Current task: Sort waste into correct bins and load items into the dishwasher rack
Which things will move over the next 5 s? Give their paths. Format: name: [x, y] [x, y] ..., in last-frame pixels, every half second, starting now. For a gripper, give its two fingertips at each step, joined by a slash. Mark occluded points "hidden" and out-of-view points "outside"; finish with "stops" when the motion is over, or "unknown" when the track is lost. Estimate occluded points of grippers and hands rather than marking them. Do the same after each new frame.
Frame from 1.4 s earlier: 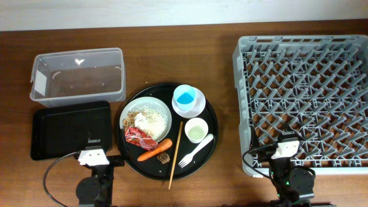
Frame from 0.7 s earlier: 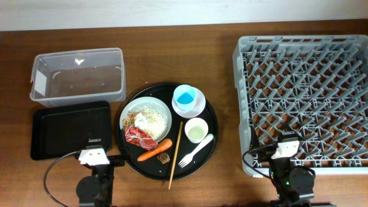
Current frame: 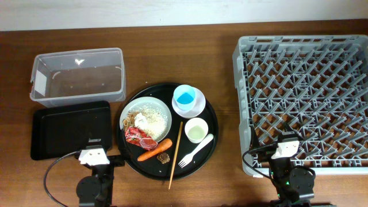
crumpled white napkin: [141, 121] [141, 121] [141, 121] [141, 121] hidden [141, 113] hidden hidden hidden [93, 93] [93, 93]
robot's left gripper: [92, 133]/[122, 130] [91, 133]/[122, 130] [86, 116]/[119, 113] [104, 104]/[133, 102] [129, 120]/[148, 118] [139, 120]/[139, 120] [92, 71]/[99, 69] [104, 112]/[128, 105] [126, 150]/[145, 144] [132, 142]/[142, 138] [136, 139]/[137, 139]
robot's right gripper: [253, 127]/[283, 123] [254, 128]/[283, 125] [264, 131]/[297, 129] [262, 131]/[295, 129] [262, 132]/[295, 130] stops

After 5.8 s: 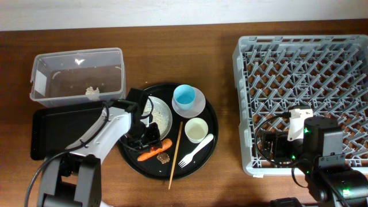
red wrapper: [151, 144] hidden hidden hidden hidden [147, 125] [147, 126] [140, 124] [118, 107] [96, 90] [86, 85]
grey plate with food scraps: [147, 120] [147, 119] [148, 116] [151, 113] stops
carrot: [155, 150] [155, 150] [154, 147] [152, 144] stops
robot's left gripper: [151, 151]/[161, 147] [149, 152]/[160, 151] [147, 145]/[157, 145] [145, 137]/[154, 137] [145, 128]/[159, 127] [141, 115]/[154, 109] [144, 118]/[148, 116] [143, 122]/[145, 121] [139, 106]/[139, 106] [86, 76]/[97, 69] [106, 107]/[122, 99]

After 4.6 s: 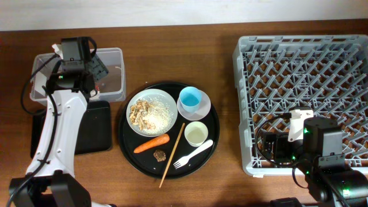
red wrapper: [91, 87] [85, 85] [81, 84] stops
white cup: [196, 133] [196, 133] [196, 133] [196, 133] [196, 133] [196, 133] [196, 133] [196, 124] [213, 118] [226, 118] [224, 118]
robot's left gripper: [79, 76]/[97, 65] [112, 116]/[130, 110] [130, 129]/[149, 127] [148, 135]/[167, 136] [157, 153]/[175, 156] [177, 124]/[193, 125] [184, 130]/[191, 130] [187, 130]/[187, 130] [212, 110]/[212, 110] [218, 117]/[218, 117] [218, 117]/[218, 117]
robot's right gripper: [262, 134]/[295, 133] [262, 135]/[295, 133] [262, 135]/[295, 133] [262, 135]/[295, 133] [262, 135]/[295, 134] [262, 135]/[294, 134] [261, 135]/[293, 134] [261, 135]/[293, 134] [231, 138]/[253, 124] [223, 138]/[237, 114] [221, 135]/[230, 113]

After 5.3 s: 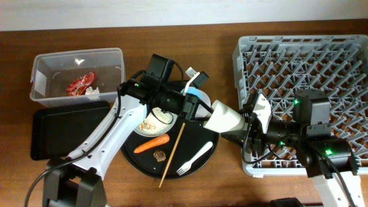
crumpled white napkin: [93, 93] [93, 93] hidden hidden hidden hidden hidden hidden hidden [85, 89] [83, 87]
red wrapper: [81, 84] [81, 84] [81, 84] [81, 84] [81, 84] [81, 84] [81, 84] [81, 84] [81, 84] [75, 81] [73, 79]
white cup: [224, 118] [236, 112] [303, 101] hidden [357, 136] [358, 140] hidden hidden [354, 141] hidden hidden
blue cup: [190, 98] [190, 98] [190, 98] [190, 98] [190, 98] [190, 98] [190, 98] [190, 98] [190, 98] [173, 91] [167, 89]
grey dishwasher rack: [311, 103] [311, 103] [311, 103] [311, 103] [311, 103] [311, 103] [311, 103] [309, 104] [308, 104] [299, 104] [298, 103]
clear plastic bin: [79, 77] [79, 77] [79, 77] [79, 77] [79, 77] [79, 77] [79, 77] [79, 77] [79, 77] [71, 73] [69, 72]
black rectangular tray: [71, 130] [71, 130] [71, 130] [71, 130] [71, 130] [71, 130] [71, 130] [71, 130] [71, 130] [62, 132] [60, 132]
round black tray: [169, 130] [169, 130] [169, 130] [169, 130] [169, 130] [169, 130] [169, 130] [169, 130] [169, 130] [155, 125] [152, 124]
grey plate with food scraps: [152, 113] [152, 113] [152, 113] [152, 113] [152, 113] [152, 113] [152, 113] [152, 113] [152, 113] [136, 111] [132, 112]
pale pink bowl: [194, 105] [194, 105] [194, 105] [194, 105] [194, 105] [194, 105] [194, 105] [194, 105] [194, 105] [177, 97] [171, 95]
carrot: [152, 143] [152, 143] [152, 143] [152, 143] [152, 143] [152, 143] [152, 143] [152, 143] [152, 143] [142, 143] [141, 143]
brown food lump: [160, 155] [160, 155] [160, 155] [160, 155] [160, 155] [160, 155] [160, 155] [160, 155] [160, 155] [151, 151] [150, 151]
wooden chopstick: [172, 155] [172, 155] [172, 155] [172, 155] [172, 155] [172, 155] [172, 155] [172, 155] [172, 155] [162, 148] [162, 147]
white plastic fork: [194, 158] [194, 158] [194, 158] [194, 158] [194, 158] [194, 158] [194, 158] [194, 158] [194, 158] [185, 148] [184, 145]
robot's left gripper: [218, 117]/[218, 117] [187, 120]/[195, 121] [144, 110]/[155, 110] [141, 112]/[152, 112] [141, 114]/[152, 114] stops
robot's right gripper: [223, 133]/[230, 116] [235, 125]/[247, 116] [295, 113]/[315, 119] [356, 129]/[367, 143] [354, 124]/[365, 138] [347, 114]/[366, 140] [296, 103]/[301, 106] [260, 105]/[262, 105] [238, 107]/[240, 107] [215, 120]/[217, 120] [211, 131]/[215, 130]

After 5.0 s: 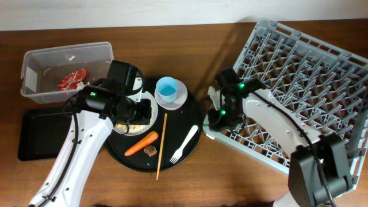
white cup: hidden hidden hidden [331, 145] [313, 137] [308, 137] stops
blue cup: [167, 89] [167, 89] [167, 89] [167, 89] [160, 91] stops
grey dishwasher rack: [298, 103] [298, 103] [294, 104] [290, 104] [269, 103] [265, 104] stops
black rectangular tray: [60, 132] [60, 132] [60, 132] [60, 132] [50, 132] [45, 133] stops
round black tray: [152, 124] [152, 124] [152, 124] [152, 124] [142, 125] [138, 126] stops
grey plate with food scraps: [132, 112] [132, 112] [132, 112] [132, 112] [124, 111] [120, 110] stops
pale pink bowl: [171, 95] [171, 95] [171, 95] [171, 95] [164, 97] [160, 98] stops
carrot: [141, 143] [141, 143] [141, 143] [141, 143] [131, 144] [124, 144] stops
brown food lump: [150, 151] [150, 151] [150, 151] [150, 151] [139, 151] [132, 152] stops
wooden chopstick: [162, 147] [162, 147] [162, 147] [162, 147] [149, 148] [142, 149] stops
white plastic fork: [184, 144] [184, 144] [184, 144] [184, 144] [172, 149] [165, 151] stops
robot's left gripper: [139, 116]/[150, 116] [139, 116]/[150, 116] [139, 116]/[150, 116] [138, 116]/[149, 116] [138, 116]/[149, 116] [138, 116]/[149, 116] [137, 116]/[148, 116] [137, 112]/[148, 112] [141, 101]/[155, 101] [143, 96]/[156, 95] [150, 97]/[150, 97]
robot's right gripper: [210, 128]/[216, 126] [207, 103]/[221, 102] [214, 123]/[219, 123] [210, 136]/[214, 136] [195, 149]/[199, 148] [190, 153]/[195, 152] [189, 145]/[200, 142] [245, 110]/[252, 110] [280, 113]/[296, 116] stops

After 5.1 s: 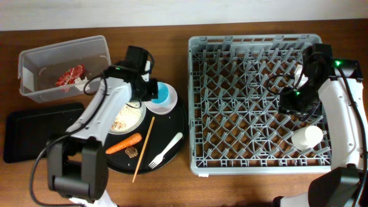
blue cup: [159, 93] [185, 81] [212, 90] [217, 91] [246, 93] [313, 97] [315, 100] [317, 103] [316, 105] [314, 107] [314, 108]
robot's left gripper: [150, 94]/[150, 94] [175, 80]/[175, 80] [203, 90]/[203, 90] [202, 92]/[206, 90] [138, 111]/[157, 105] [114, 109]/[135, 103] stops
robot's right gripper: [279, 112]/[296, 116] [241, 102]/[251, 97] [219, 105]/[223, 94] [220, 102]/[221, 95] [249, 99]/[260, 100] [309, 94]/[325, 101] [308, 97]/[323, 104] [308, 103]/[323, 110] [309, 103]/[324, 110] [305, 90]/[332, 103] [277, 96]/[301, 106]

